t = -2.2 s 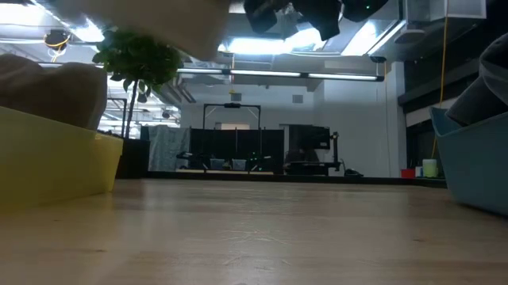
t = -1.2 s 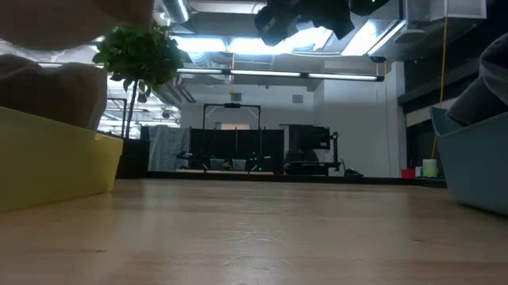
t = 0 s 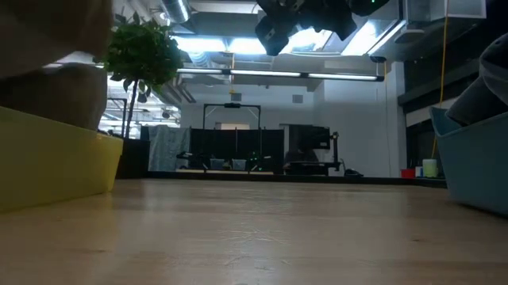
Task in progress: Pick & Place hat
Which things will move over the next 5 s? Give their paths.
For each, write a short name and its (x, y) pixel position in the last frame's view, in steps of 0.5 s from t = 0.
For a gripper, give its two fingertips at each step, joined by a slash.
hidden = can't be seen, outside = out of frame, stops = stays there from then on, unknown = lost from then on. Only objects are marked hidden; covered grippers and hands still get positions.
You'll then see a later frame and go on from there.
tan baseball cap: (38, 28) (37, 44) (45, 58) (39, 53) (37, 57) (40, 62) (39, 62) (36, 63) (32, 64) stops
robot's right gripper: outside/(260, 2) outside/(257, 7) outside/(257, 7) outside/(257, 7) outside/(257, 7) outside/(257, 7) outside/(259, 10) stops

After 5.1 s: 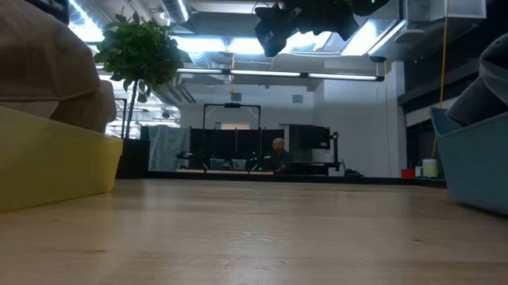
robot's left gripper: outside outside (130, 52)/(119, 42) (135, 75)/(126, 69) stops
robot's right gripper: outside/(258, 12) outside/(259, 13) outside/(258, 12) (265, 4)/(252, 23) (280, 55)/(272, 65) (333, 55)/(329, 63) (369, 50)/(367, 58) (378, 64)/(378, 70) (386, 89)/(385, 92) stops

